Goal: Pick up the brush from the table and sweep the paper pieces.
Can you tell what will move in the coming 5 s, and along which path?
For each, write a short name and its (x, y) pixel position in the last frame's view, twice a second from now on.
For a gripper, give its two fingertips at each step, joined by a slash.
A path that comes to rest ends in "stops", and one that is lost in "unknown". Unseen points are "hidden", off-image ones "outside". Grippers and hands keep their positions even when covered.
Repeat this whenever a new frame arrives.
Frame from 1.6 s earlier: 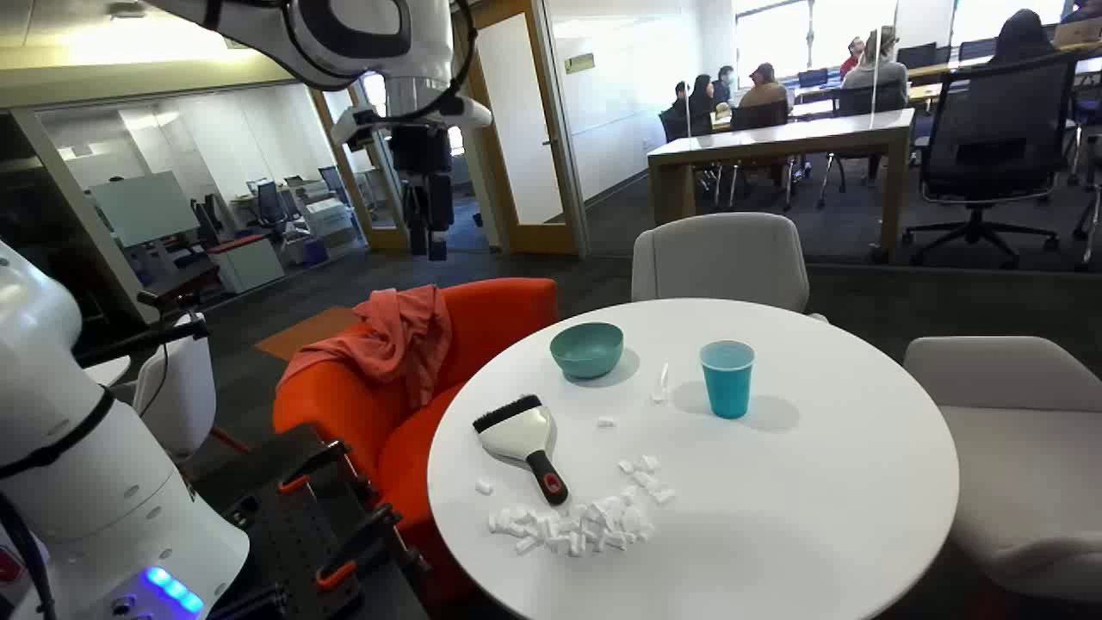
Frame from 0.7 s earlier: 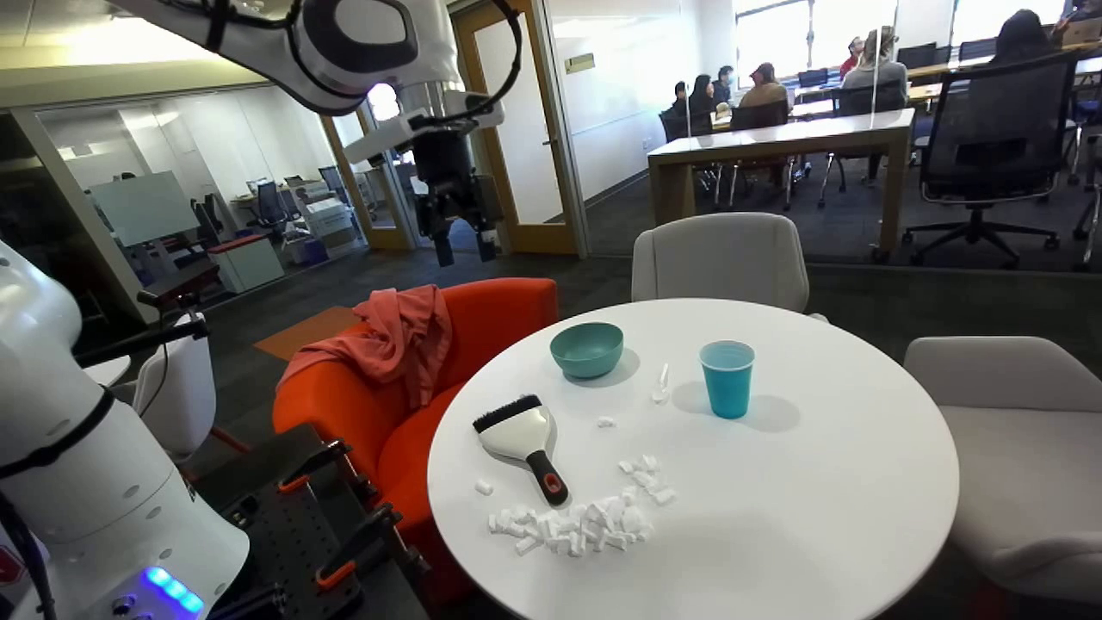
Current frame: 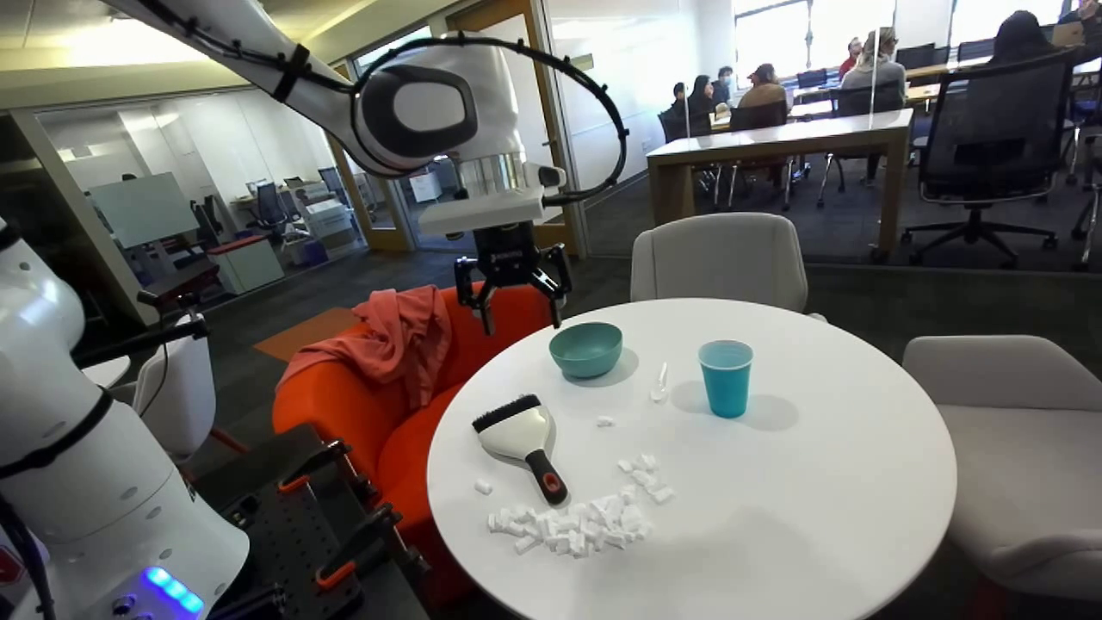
gripper: (557, 324)/(496, 333) (563, 327)/(502, 337) (582, 359)/(527, 381) (579, 378)/(533, 402) (574, 379)/(529, 403) (561, 405)/(519, 431) (555, 423)/(513, 449) (558, 441)/(516, 465) (565, 449)/(522, 471) (560, 455)/(540, 465) (557, 454)/(539, 462)

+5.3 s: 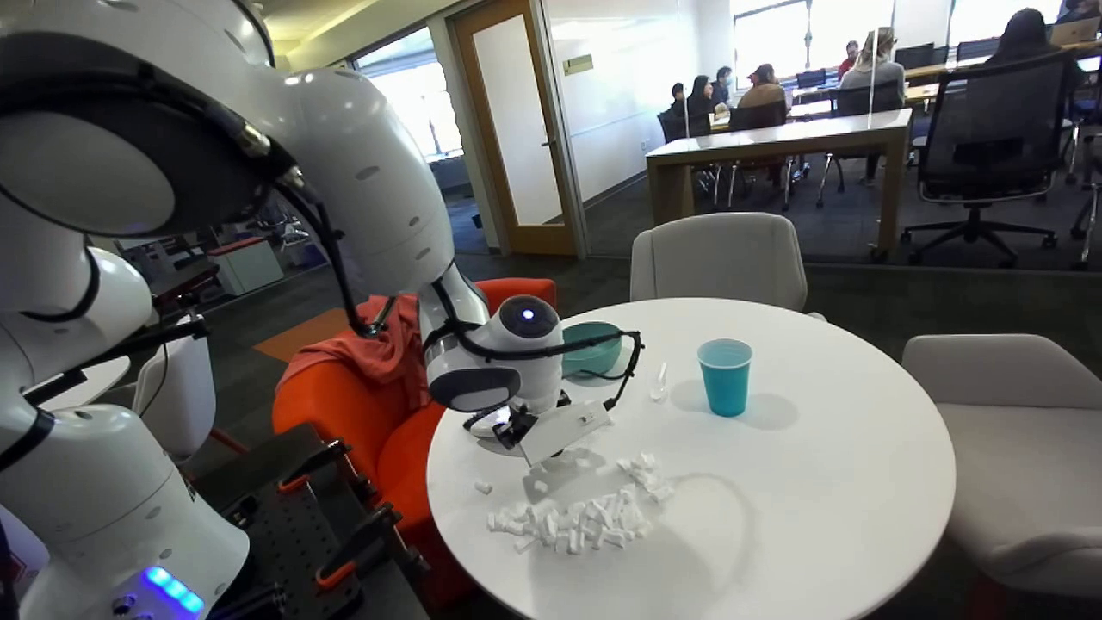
white hand brush with black handle: (508, 424) (485, 413) (466, 405) (476, 421) (486, 436) (501, 450) (522, 462) (543, 473) (547, 477) (535, 474) (523, 471)
gripper: (542, 435)/(526, 445) (520, 401)/(506, 413) (505, 390)/(494, 402) (512, 390)/(504, 402) (515, 409)/(506, 421) (542, 418)/(538, 432) (546, 426)/(543, 442) (570, 443)/(566, 461) (605, 445)/(601, 464) (576, 396)/(573, 412) (561, 421)/(561, 437)

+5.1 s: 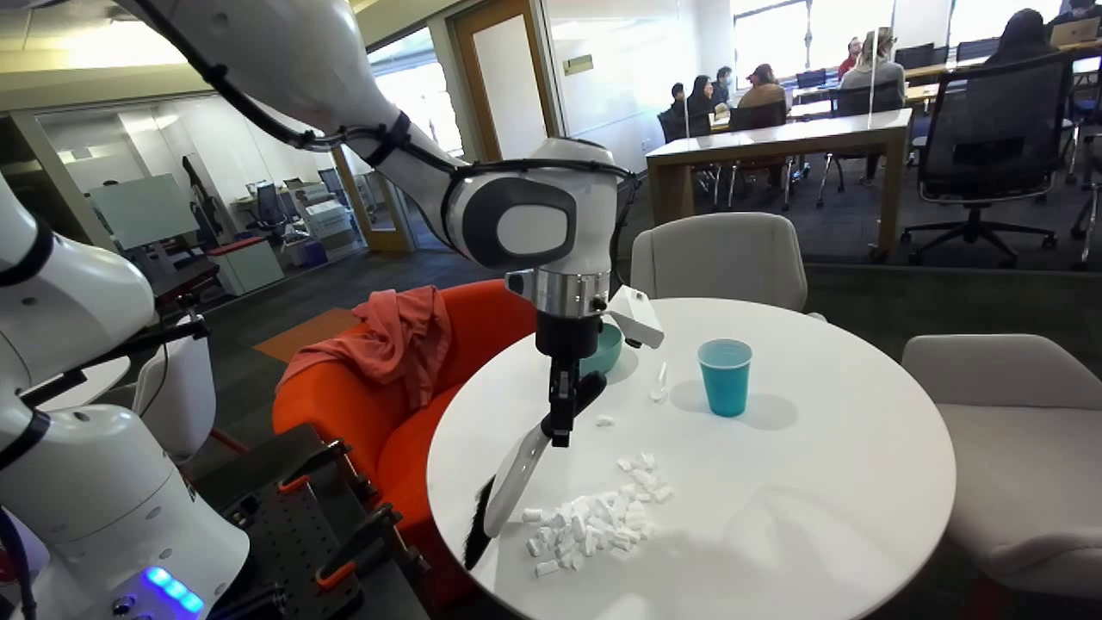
white hand brush with black handle: (522, 470) (540, 481) (559, 491) (589, 494) (633, 488) (688, 477) (693, 453) (646, 420) (581, 393) (527, 407) (502, 441)
pile of white paper pieces: (596, 518) (599, 518) (602, 518) (616, 518) (640, 517) (672, 514) (689, 513) stops
gripper: (563, 427)/(563, 443) (561, 435)/(561, 451) (588, 445)/(594, 461) (621, 444)/(631, 460) (663, 432)/(676, 448) (711, 415)/(725, 431) (740, 400)/(756, 416) (680, 370)/(689, 387) (617, 370)/(613, 385) (567, 395)/(557, 407) (549, 434)/(539, 445)

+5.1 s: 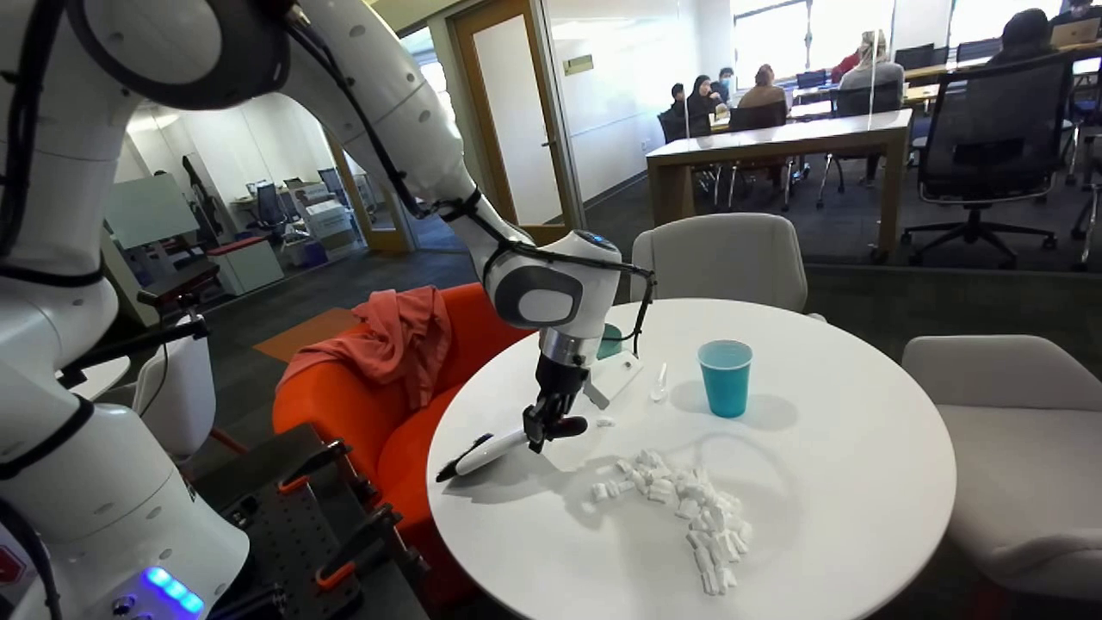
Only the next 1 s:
white hand brush with black handle: (499, 446) (499, 461) (499, 475)
gripper: (548, 439)/(537, 450) (546, 453)/(529, 471) (557, 434)/(538, 457)

